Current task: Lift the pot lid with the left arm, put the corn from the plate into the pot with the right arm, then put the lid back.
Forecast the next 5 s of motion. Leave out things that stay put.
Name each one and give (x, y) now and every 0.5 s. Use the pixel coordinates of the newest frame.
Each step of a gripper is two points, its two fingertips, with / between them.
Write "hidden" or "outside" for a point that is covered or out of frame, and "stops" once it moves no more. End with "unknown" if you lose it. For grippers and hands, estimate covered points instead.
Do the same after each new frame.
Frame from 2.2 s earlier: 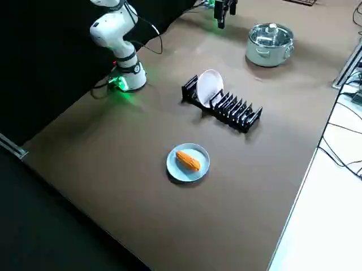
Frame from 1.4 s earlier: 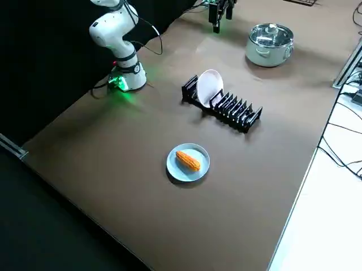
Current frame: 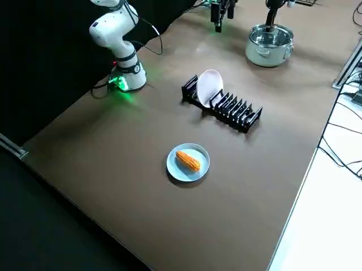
glass pot lid: (271, 35) (271, 35) (271, 35) (271, 35) (271, 35) (278, 26) (289, 17) (300, 9) (311, 1) stops
left gripper: (218, 32)/(230, 18) (215, 33)/(227, 20) (211, 36)/(224, 23) (208, 40)/(220, 27) (204, 44)/(217, 31) (206, 43)/(220, 29) (210, 54)/(221, 40) (213, 69)/(221, 57) (217, 85)/(222, 74) (207, 113)/(212, 103) (195, 142)/(200, 134)
right gripper: (268, 32)/(272, 24) (268, 32)/(271, 26) (268, 32)/(271, 26) (268, 32)/(271, 26) (268, 32)/(271, 26) (275, 22)/(278, 16) outside outside outside outside outside

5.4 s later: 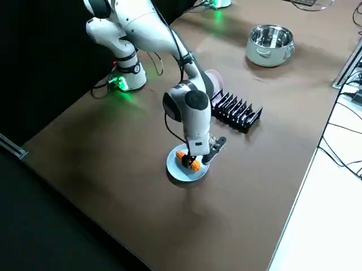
orange corn cob: (188, 161) (188, 159) (192, 151) (212, 98) (234, 63) (251, 37) (258, 29) (262, 32) (264, 38) (266, 44) (266, 44)
left gripper: (185, 166)/(191, 158) (184, 165)/(191, 157) (187, 157)/(193, 149) (212, 107)/(217, 98) (234, 70)/(239, 62) (251, 43)/(256, 35) (259, 34)/(262, 27) (262, 36)/(265, 28) (264, 42)/(268, 33) (266, 46)/(271, 37) (270, 37)/(276, 29)

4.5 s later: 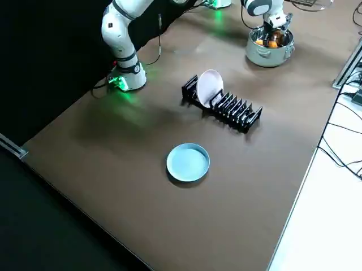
glass pot lid: (311, 1) (309, 1) (303, 5) (294, 12) (286, 22) (279, 29) (276, 32) (274, 33) (273, 34) stops
left gripper: (265, 47)/(270, 38) (270, 38)/(275, 29) (271, 38)/(277, 28) (265, 39)/(271, 27) (244, 33)/(252, 20) (228, 30)/(238, 15) (221, 31)/(233, 15) (216, 31)/(229, 15) (214, 30)/(227, 14) stops
right gripper: outside outside outside (291, 7)/(294, 3) (283, 17)/(285, 12) (276, 24)/(279, 19) (274, 27)/(276, 22) (271, 29)/(274, 23) (270, 29)/(273, 24) stops

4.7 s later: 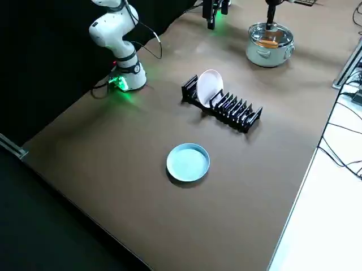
left gripper: (211, 29)/(225, 14) (212, 30)/(226, 15) (214, 32)/(227, 16) (214, 35)/(227, 19) (213, 37)/(226, 21) (212, 36)/(226, 20) (212, 36)/(226, 20) (212, 36)/(226, 20) (210, 33)/(224, 18) (208, 31)/(221, 16) (205, 29)/(219, 14)

